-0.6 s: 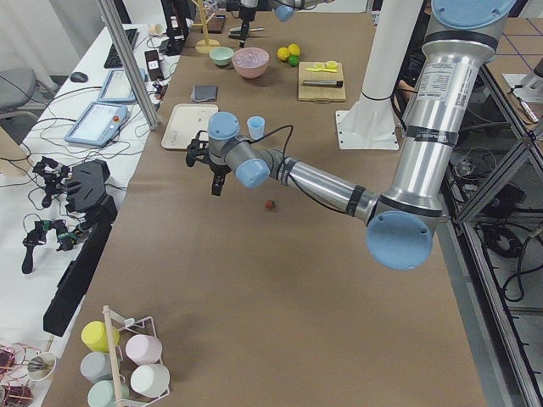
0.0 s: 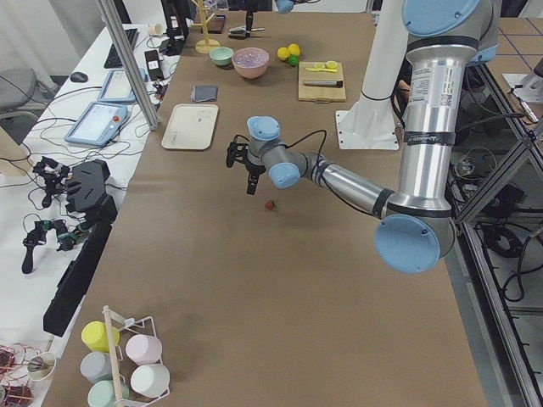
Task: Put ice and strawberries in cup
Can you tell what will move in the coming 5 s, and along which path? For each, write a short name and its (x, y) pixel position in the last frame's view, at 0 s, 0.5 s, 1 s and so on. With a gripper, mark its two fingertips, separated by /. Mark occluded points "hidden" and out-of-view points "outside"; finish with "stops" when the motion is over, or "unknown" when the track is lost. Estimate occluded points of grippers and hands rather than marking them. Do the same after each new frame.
left gripper: (250, 195)/(252, 191) (258, 202)/(260, 197) (266, 210)/(268, 204) (268, 210)/(270, 205) (268, 209)/(269, 204) (267, 207)/(269, 204) (260, 185)/(262, 182) (249, 154)/(252, 151) (250, 138)/(252, 136) (254, 127)/(256, 125) (256, 121)/(257, 119)

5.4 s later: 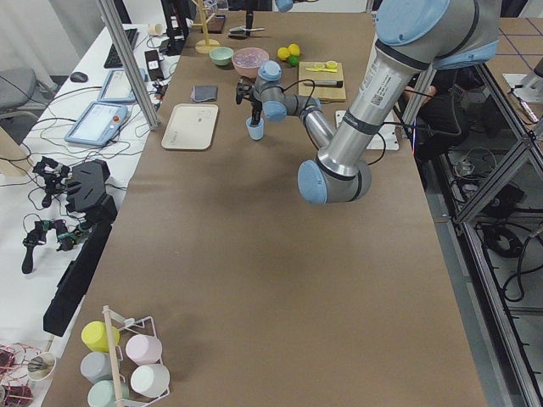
left gripper: (254, 127)/(256, 125) (235, 157)/(238, 154) (217, 187)/(220, 184) (199, 216)/(201, 213) (204, 244)/(206, 240) (210, 272)/(212, 268) (217, 300)/(218, 295) (218, 305)/(220, 300) stops

